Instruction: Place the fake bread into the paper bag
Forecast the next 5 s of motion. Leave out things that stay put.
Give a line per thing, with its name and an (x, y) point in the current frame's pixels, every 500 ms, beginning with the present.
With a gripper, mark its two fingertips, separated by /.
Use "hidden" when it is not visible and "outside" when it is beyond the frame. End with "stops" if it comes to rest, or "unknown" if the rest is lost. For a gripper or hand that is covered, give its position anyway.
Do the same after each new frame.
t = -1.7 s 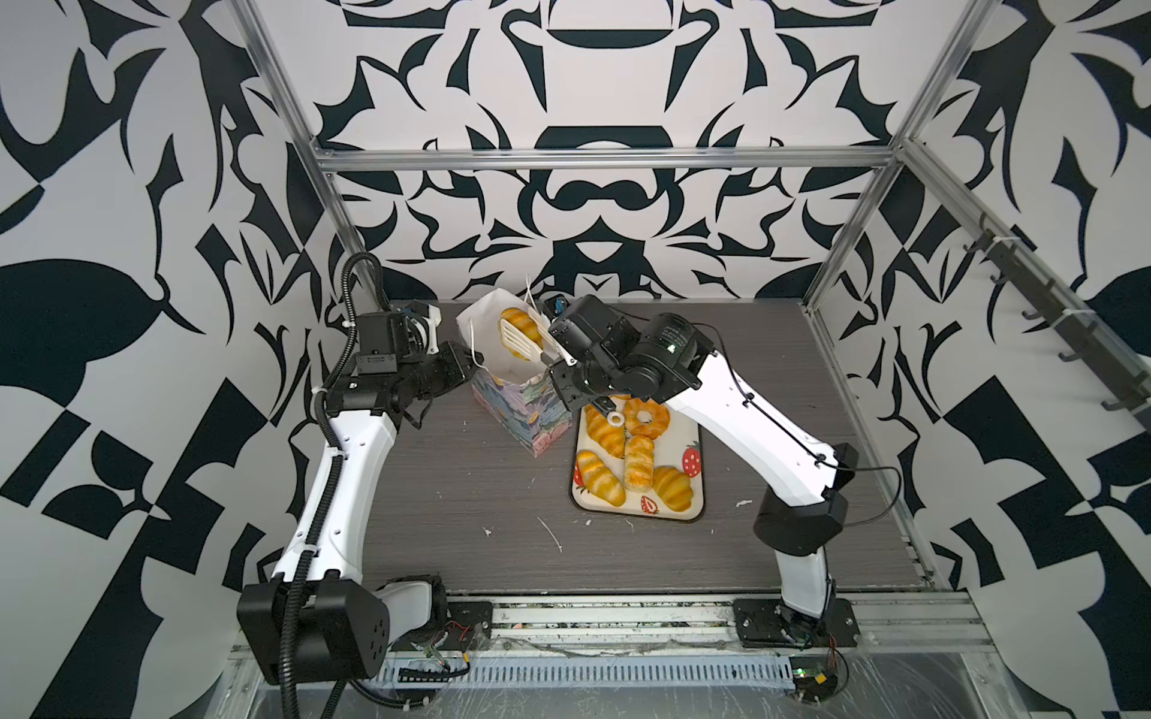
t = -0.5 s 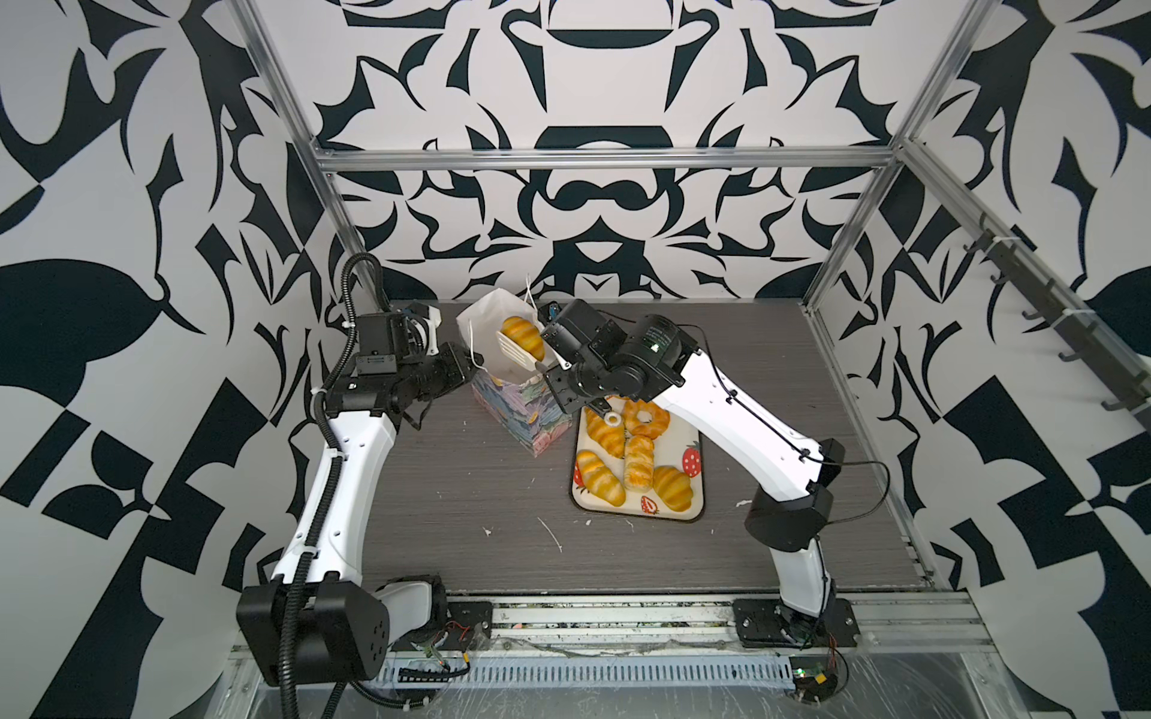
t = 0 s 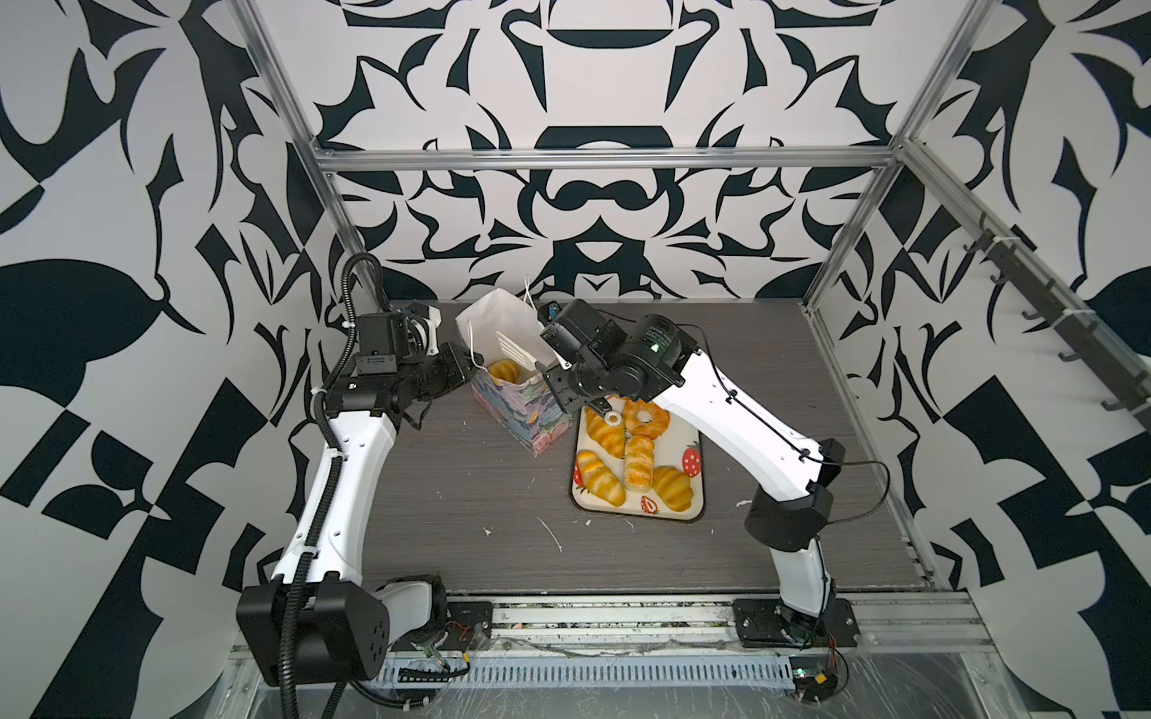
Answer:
robot's right gripper: (552, 390)/(578, 375) (564, 381)/(590, 366) (606, 388)/(633, 373) (646, 396)/(675, 383) (675, 417)/(704, 406) (687, 441)/(715, 430) (695, 466)/(723, 456) (700, 484)/(729, 475) (703, 503)/(731, 494) (701, 515)/(728, 506) (698, 519)/(725, 511)

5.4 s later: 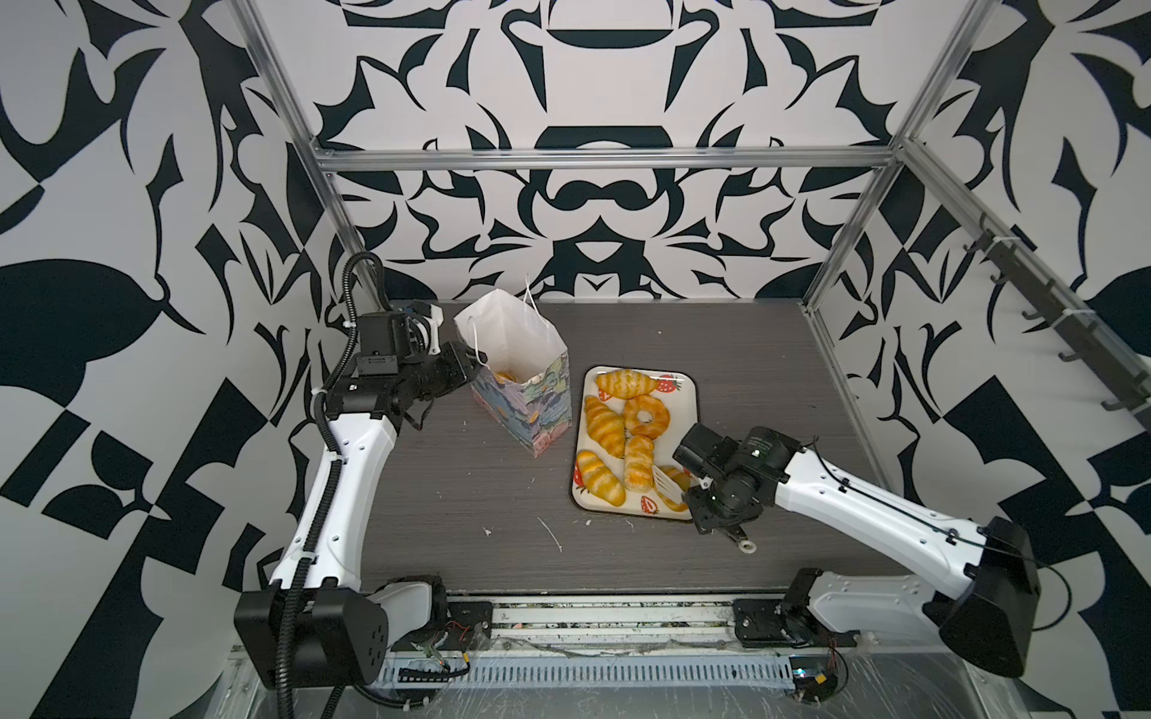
round striped bun: (673, 487) (674, 486) (675, 485) (676, 484) (676, 471) (669, 450) (654, 414) (640, 382) (619, 353) (593, 341) (549, 328)
robot's right gripper: (696, 523)/(723, 515) (693, 525)/(720, 517) (695, 524)/(718, 517) (698, 520)/(720, 514) (698, 510)/(720, 504) (689, 492)/(711, 487) (676, 460)/(699, 454) (664, 430)/(687, 424) (647, 401)/(669, 395) (628, 392)/(650, 385) (584, 374)/(605, 366)

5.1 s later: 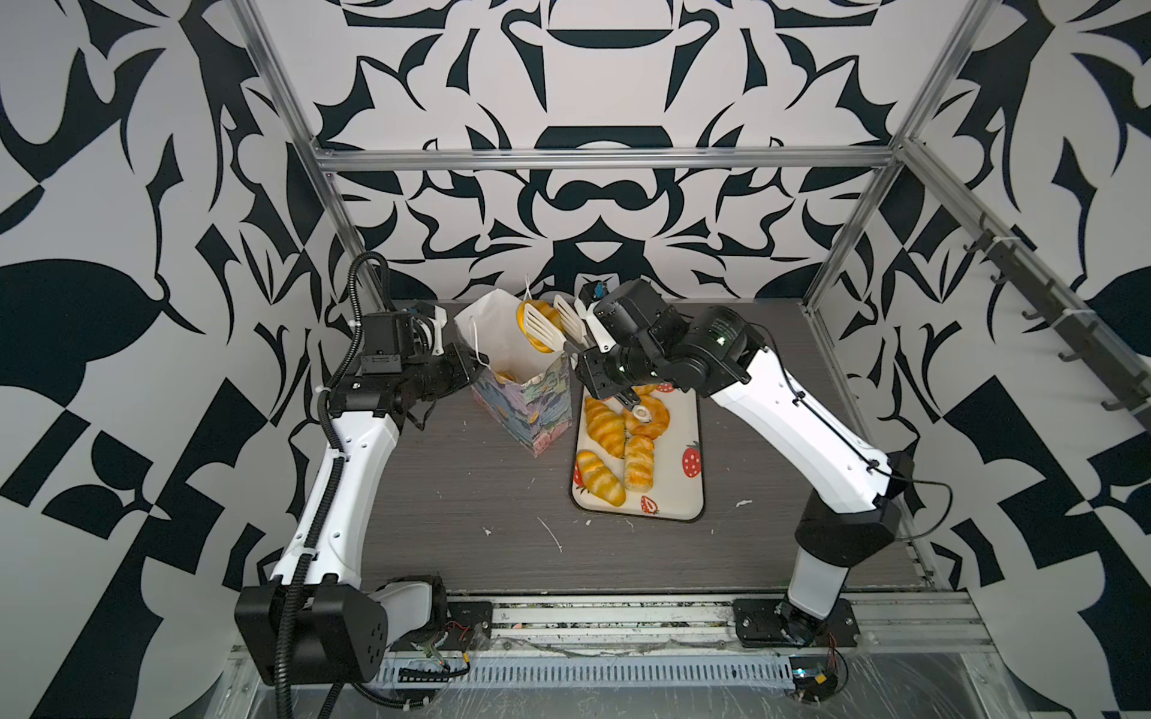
round striped bun: (540, 325) (523, 340) (523, 343) (523, 351) hidden hidden hidden hidden hidden hidden hidden
robot's right gripper: (576, 375)/(597, 366) (558, 383)/(579, 373) (556, 386)/(577, 377) (554, 392)/(578, 381) (554, 392)/(579, 380) (557, 388)/(582, 376) (578, 376)/(604, 363) (616, 388)/(644, 375) (645, 400)/(673, 389) (661, 422)/(689, 412) (666, 444)/(693, 435)

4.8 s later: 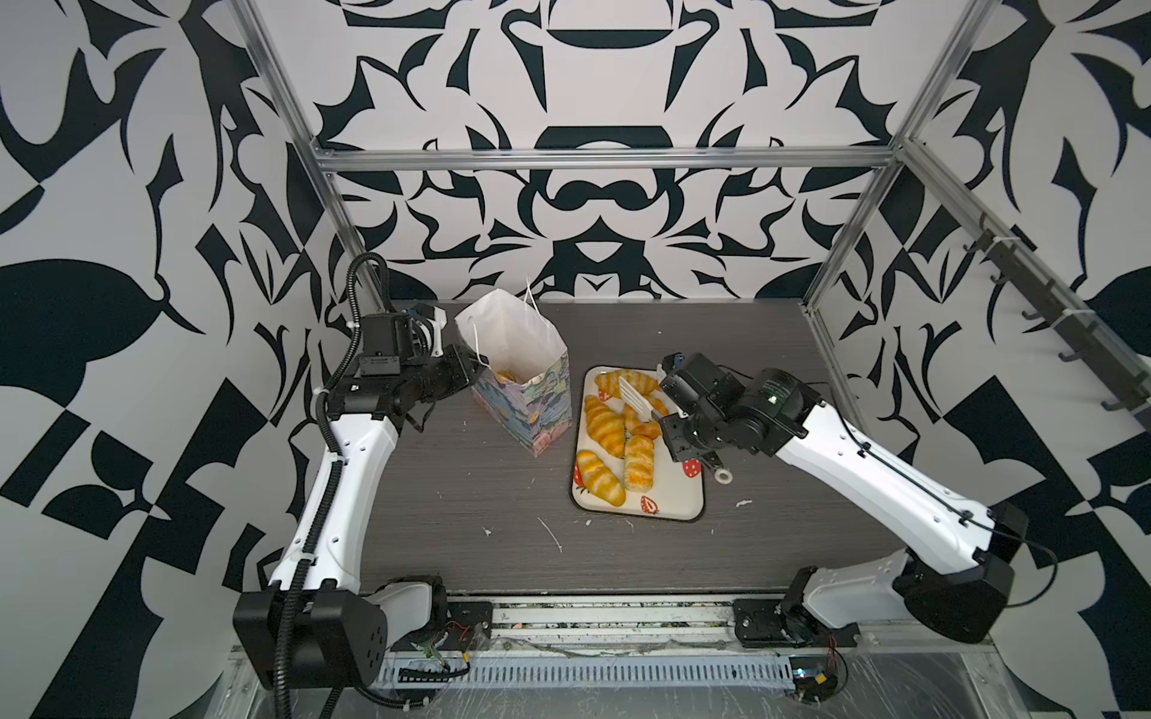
robot's right gripper: (665, 440)/(693, 430) (669, 456)/(696, 447) (667, 474)/(694, 465) (666, 484)/(694, 476) (661, 493)/(689, 485) (657, 497)/(684, 490) (652, 497)/(679, 491) (654, 499)/(680, 492) (666, 498)/(690, 491) stops

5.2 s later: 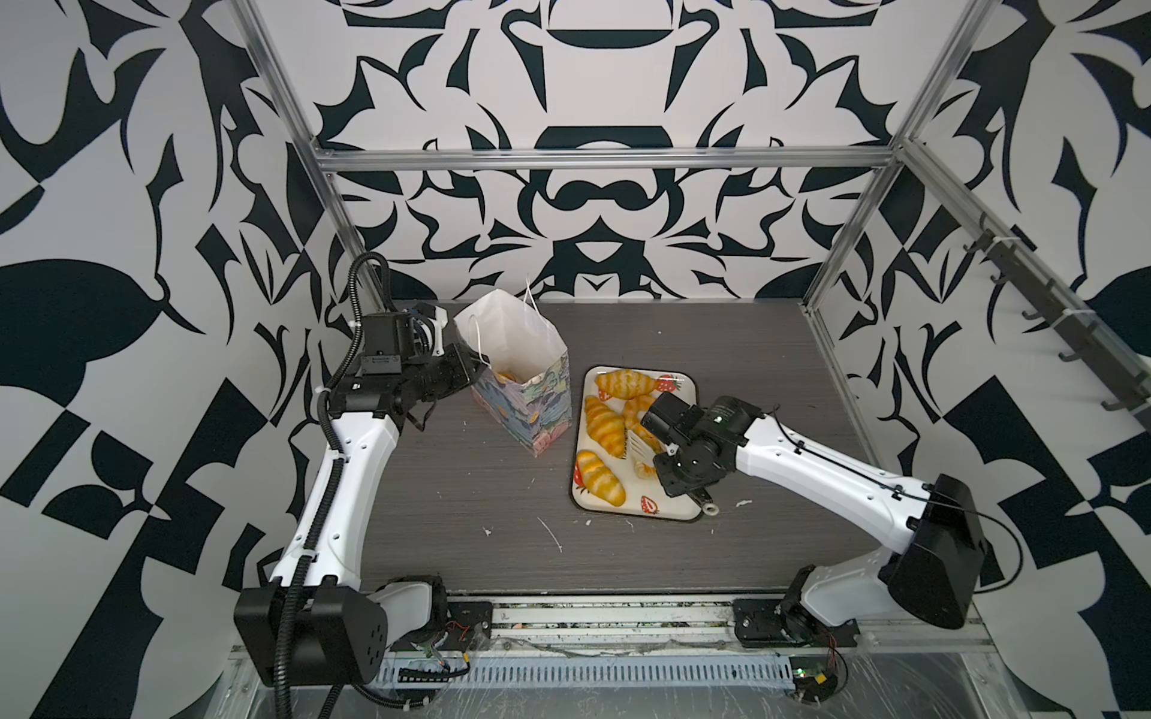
long ridged bread: (644, 449) (640, 426) (637, 394) (622, 365) (608, 337) (565, 315) (522, 331) (518, 344) (521, 352) (522, 354) (517, 368)
robot's right gripper: (667, 485)/(687, 478) (666, 461)/(685, 455) (661, 433)/(681, 426) (649, 407)/(669, 400) (638, 382)/(658, 376) (595, 364)/(615, 356) (555, 375)/(574, 365) (552, 389)/(571, 379) stops

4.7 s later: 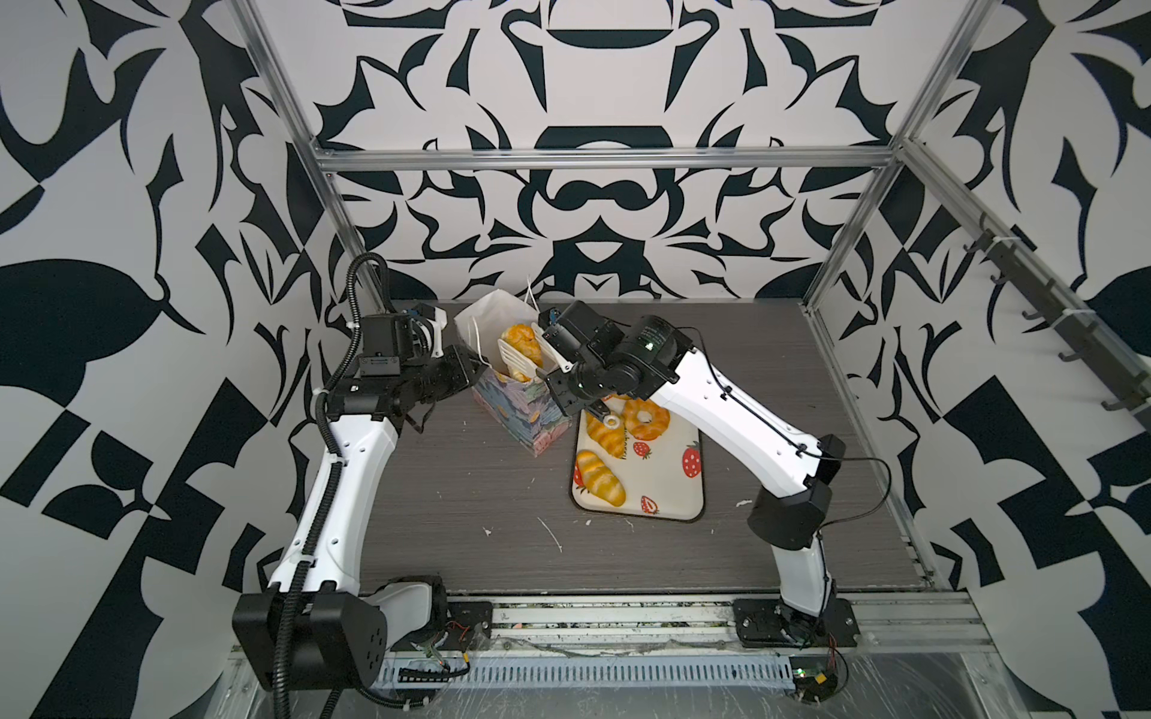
long ridged bread: (522, 354) (514, 377) hidden hidden hidden hidden hidden hidden hidden hidden hidden
robot's right gripper: (552, 396)/(575, 383) (554, 394)/(578, 379) (555, 387)/(580, 373) (586, 370)/(613, 356) (636, 380)/(663, 368) (681, 400)/(708, 393) (687, 411)/(712, 407) (688, 425)/(713, 422) (684, 439)/(708, 437) (680, 446)/(703, 443) (676, 446)/(697, 444)

